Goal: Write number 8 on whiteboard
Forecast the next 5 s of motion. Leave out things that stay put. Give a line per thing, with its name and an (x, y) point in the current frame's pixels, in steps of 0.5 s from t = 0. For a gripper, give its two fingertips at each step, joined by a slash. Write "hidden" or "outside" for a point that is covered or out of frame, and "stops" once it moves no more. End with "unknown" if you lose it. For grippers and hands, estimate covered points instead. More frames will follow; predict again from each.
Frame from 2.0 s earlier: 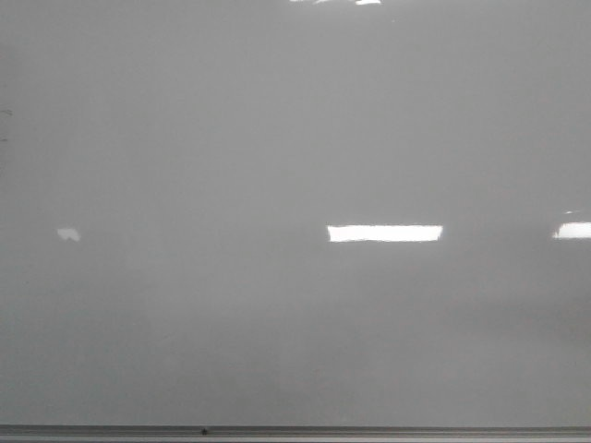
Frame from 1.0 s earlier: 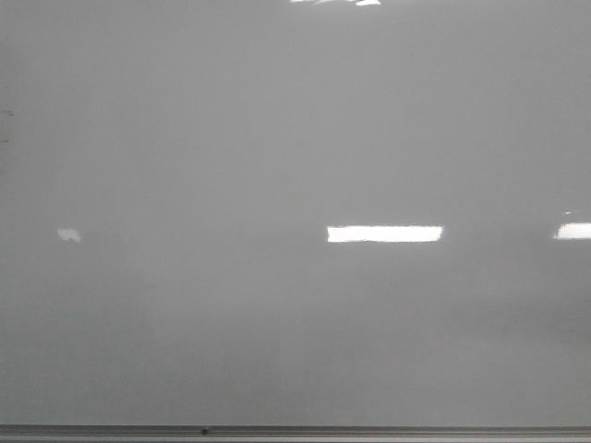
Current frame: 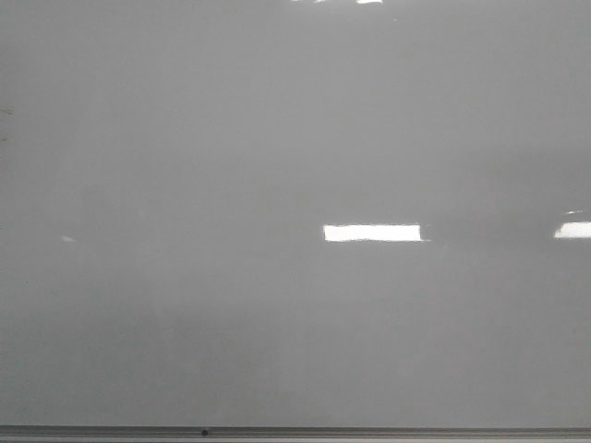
black whiteboard marker: hidden hidden hidden hidden hidden hidden hidden hidden hidden (137, 81) (143, 65)
black robot gripper: outside outside outside outside outside outside outside outside outside (85, 155)/(100, 131) (102, 139)/(116, 114)

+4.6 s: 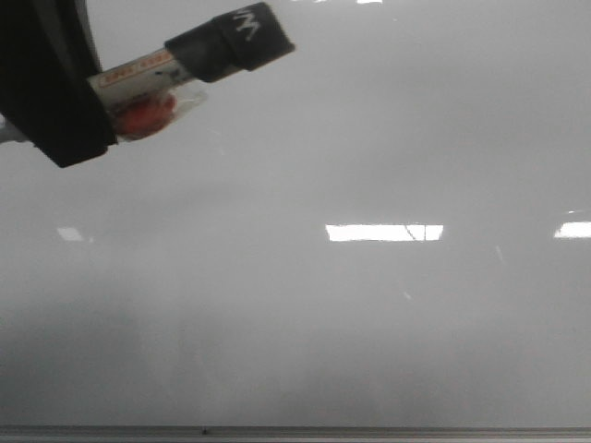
black whiteboard marker: (137, 81) (145, 61) (153, 40) (182, 23) (291, 18) (398, 15) (354, 72) (333, 125) (358, 197) (339, 220) (361, 149)
black robot gripper: (85, 155)/(100, 131) (106, 134)/(121, 109) (127, 113)/(142, 87) (171, 92)/(183, 66) (295, 68)/(295, 46) (417, 45)/(406, 26) (352, 92)/(348, 78) (333, 145)/(328, 131) (362, 216)/(355, 202) (341, 240)/(335, 225) (362, 168)/(357, 153)

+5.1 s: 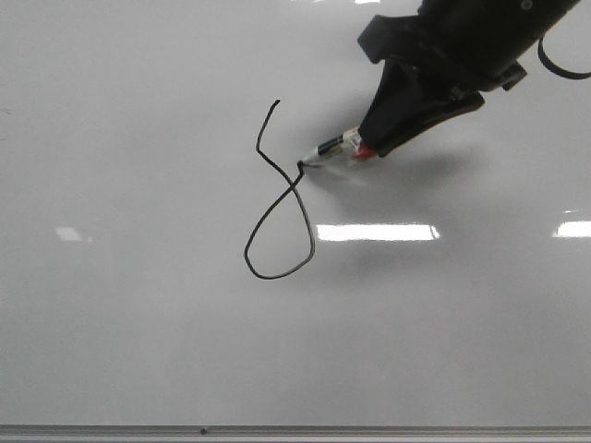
black whiteboard marker: (372, 132) (334, 66) hidden hidden hidden hidden hidden hidden hidden hidden hidden
black robot gripper: (373, 150)/(368, 136) (332, 82)/(328, 69) (230, 61)/(231, 45) (127, 39)/(135, 21) (48, 23)/(61, 2) outside outside outside outside outside outside

